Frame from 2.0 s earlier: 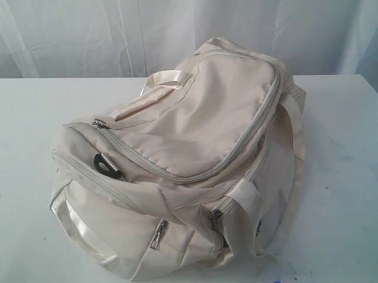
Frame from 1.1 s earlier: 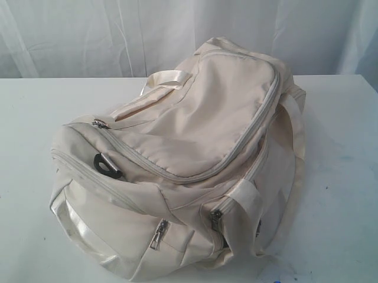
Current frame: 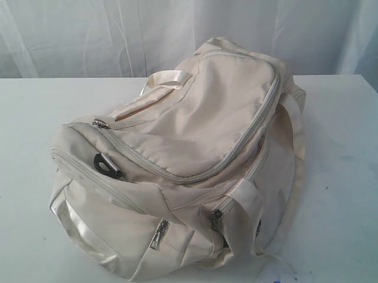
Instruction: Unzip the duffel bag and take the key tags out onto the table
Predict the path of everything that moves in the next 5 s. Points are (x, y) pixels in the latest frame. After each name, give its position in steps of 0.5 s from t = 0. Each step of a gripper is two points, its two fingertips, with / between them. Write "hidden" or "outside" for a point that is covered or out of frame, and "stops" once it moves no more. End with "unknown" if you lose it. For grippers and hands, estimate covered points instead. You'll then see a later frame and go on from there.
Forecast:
robot's left gripper: outside (55, 139)/(56, 141) (72, 142)/(69, 193) (82, 154)/(78, 186) (82, 174)/(80, 191) (89, 174)/(84, 215) (49, 80)/(75, 128) (12, 48)/(15, 49) (84, 62)/(86, 63) (19, 56)/(22, 57) (9, 45)/(12, 45)
robot's right gripper: outside outside outside outside outside (300, 136)/(300, 136) (210, 81)/(210, 81) (109, 129)/(123, 122) (115, 173)/(136, 154) (134, 154)/(155, 134) (133, 138)/(157, 119)

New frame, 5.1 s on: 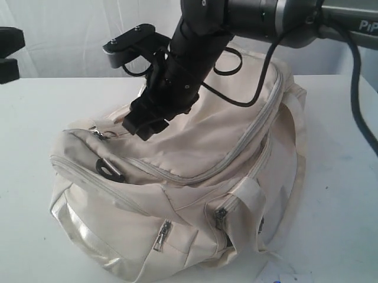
robot's left gripper: (21, 37)/(23, 38) (48, 108)/(49, 108) (42, 133)/(60, 116) (69, 170)/(84, 160) (74, 167)/(80, 163) (74, 167)/(81, 162) stops
robot's right gripper: (139, 136)/(162, 118) (149, 113)/(175, 100) (100, 157)/(126, 143) (91, 173)/(119, 150) (93, 116)/(126, 103) (98, 135)/(131, 125) (96, 135)/(109, 133) (93, 108)/(93, 108) (111, 144)/(134, 134) (99, 135)/(123, 128) (81, 135)/(106, 131)

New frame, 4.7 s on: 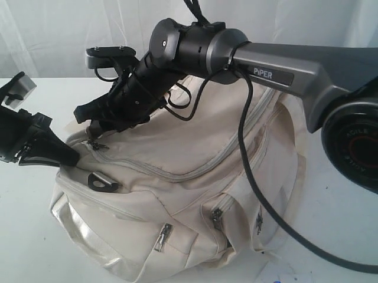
robot's left gripper: (76, 164)/(82, 160) (76, 164)/(82, 160) (76, 164)/(82, 160) (77, 165)/(82, 161) (77, 167)/(83, 163) (78, 166)/(84, 162) (79, 165)/(84, 161) (79, 164)/(85, 160) (80, 160)/(86, 156) (75, 159)/(91, 146) (71, 149)/(89, 138)
robot's right gripper: (91, 132)/(116, 127) (79, 132)/(104, 129) (72, 129)/(106, 125) (87, 142)/(121, 134) (88, 152)/(119, 146) (92, 140)/(111, 138) (102, 132)/(120, 129) (109, 137)/(127, 132) (113, 142)/(130, 137) (106, 142)/(125, 137) (104, 133)/(122, 128)

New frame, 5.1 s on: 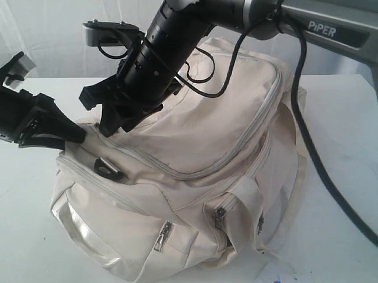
robot's left gripper: (72, 148)/(89, 136) (81, 140)/(87, 135) (81, 140)/(87, 135) (80, 143)/(85, 139) stops
robot's right gripper: (103, 132)/(122, 127) (106, 139)/(124, 134) (113, 145)/(130, 139) (127, 146)/(145, 139) (140, 156)/(157, 148) (116, 132)/(134, 126) (95, 121)/(114, 116) (79, 115)/(97, 113) (69, 110)/(87, 110) (80, 98)/(112, 98) (114, 101)/(144, 98)

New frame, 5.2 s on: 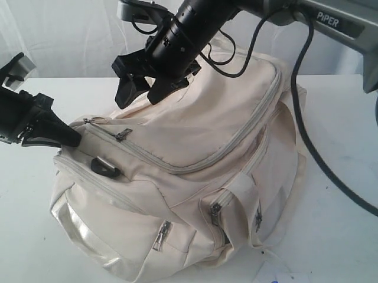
robot's right gripper: (118, 104)/(148, 101) (112, 131)/(143, 126) (97, 135)/(124, 132) (105, 139)/(132, 134) (99, 143)/(122, 141) (105, 138)/(114, 137) (113, 123)/(114, 123) (107, 124)/(127, 120) (112, 132)/(136, 126) (108, 140)/(126, 137) (110, 139)/(120, 137)

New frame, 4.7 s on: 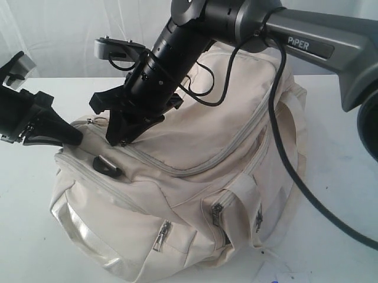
robot's left gripper: (81, 144)/(86, 140) (81, 144)/(86, 140) (81, 144)/(86, 140) (78, 152)/(84, 148) (77, 153)/(83, 150) (77, 154)/(83, 150) (77, 154)/(83, 150) (79, 151)/(85, 147) (83, 143)/(89, 138) (86, 139)/(91, 134) (87, 137)/(92, 133)
robot's right gripper: (109, 140)/(125, 137) (111, 134)/(115, 134) (123, 129)/(124, 129) (117, 129)/(133, 127) (107, 144)/(133, 140) (110, 156)/(136, 152) (117, 156)/(123, 155) (121, 127)/(127, 126) (134, 130)/(140, 129) (146, 136)/(151, 135) (158, 147)/(162, 146)

